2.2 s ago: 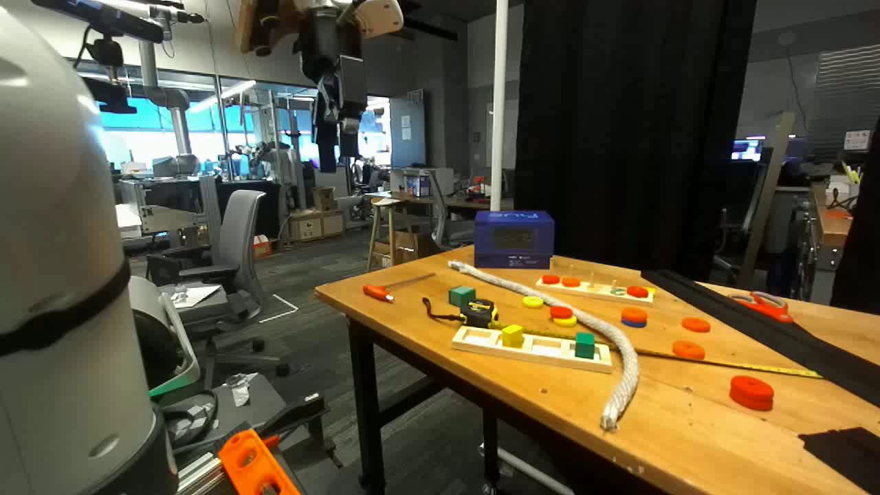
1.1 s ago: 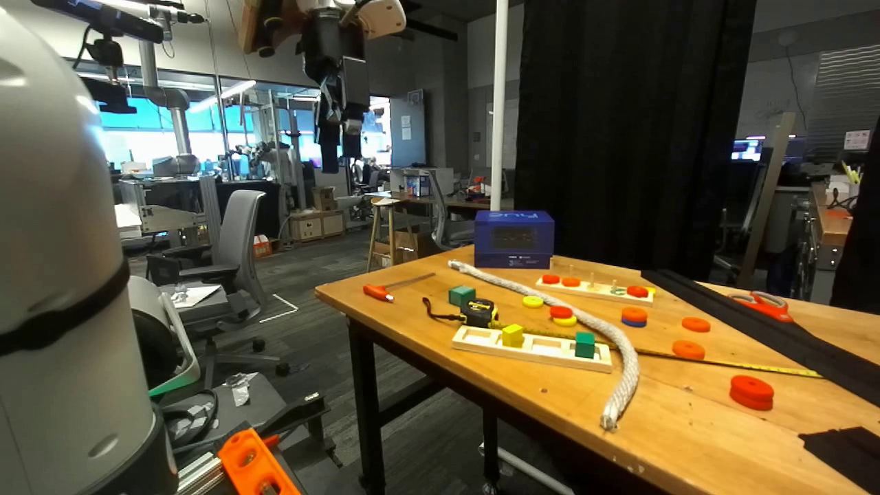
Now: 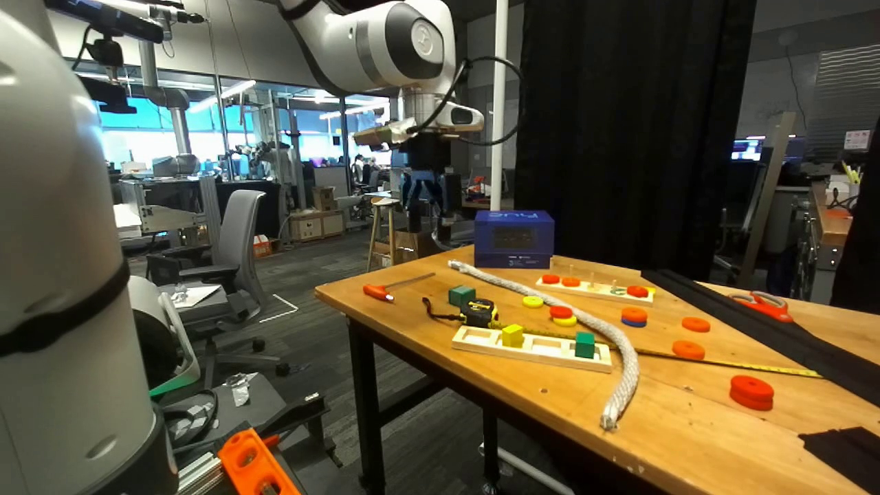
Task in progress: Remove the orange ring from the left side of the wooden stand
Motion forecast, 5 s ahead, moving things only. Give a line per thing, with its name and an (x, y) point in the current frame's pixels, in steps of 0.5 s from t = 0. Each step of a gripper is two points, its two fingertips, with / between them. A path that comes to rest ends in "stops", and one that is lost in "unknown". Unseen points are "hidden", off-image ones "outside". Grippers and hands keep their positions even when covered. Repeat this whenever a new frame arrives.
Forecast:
gripper: (444, 239)/(417, 232) (484, 247)/(455, 237) (516, 264)/(490, 250) (534, 273)/(512, 258) (550, 278)/(530, 263) (567, 285)/(547, 270) (564, 289)/(547, 276) (564, 282)/(548, 270) (564, 283)/(548, 272) (564, 284)/(550, 274) (561, 285)/(555, 280)

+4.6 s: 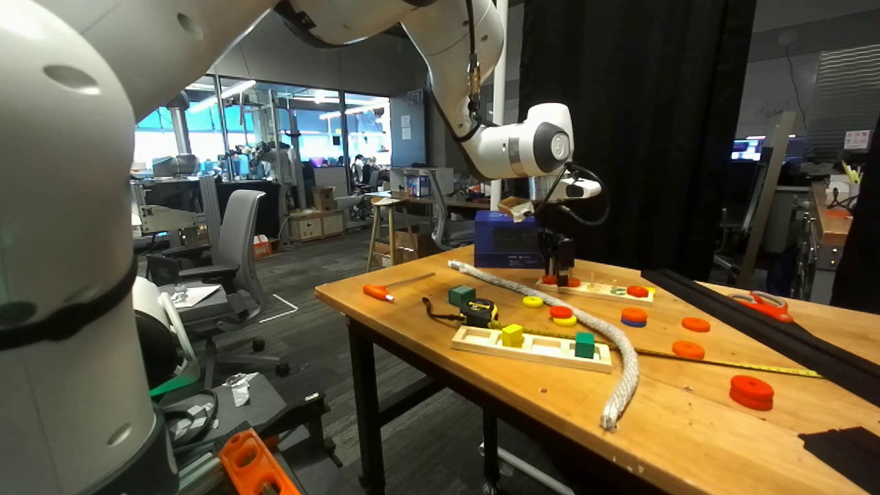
orange ring: (550, 279) (553, 279) (554, 276) (553, 261) (557, 241) (577, 246) (598, 252) (593, 271) (588, 288) (584, 298) (584, 305)
gripper: (563, 285)/(551, 276) (562, 285)/(555, 280) (562, 280)/(555, 274) (562, 265)/(554, 260) (568, 243)/(560, 239) (599, 231)/(591, 227) (610, 255)/(602, 251) (608, 283)/(600, 278) (595, 294)/(589, 287) (590, 306)/(585, 298) (591, 315)/(582, 300)

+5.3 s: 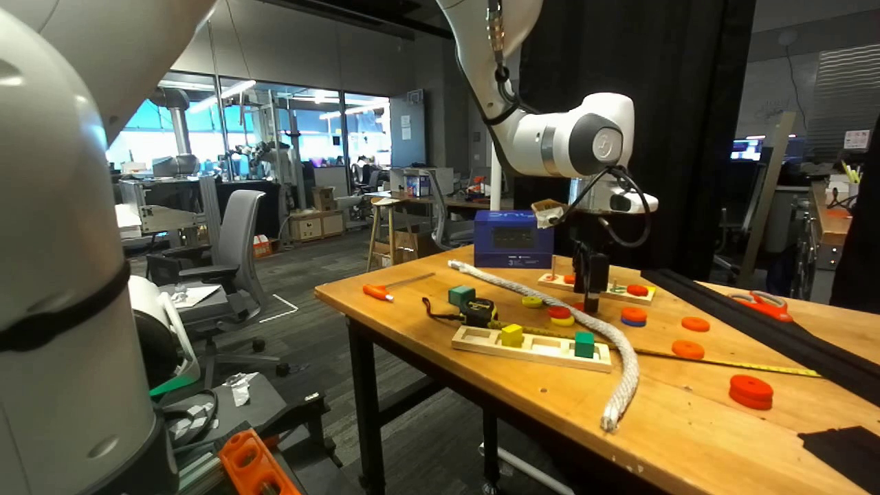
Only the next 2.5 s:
gripper: (591, 311)/(580, 294) (575, 252)/(561, 240) (540, 162)/(517, 162) (481, 73)/(446, 83) outside/(396, 14) outside/(388, 7)

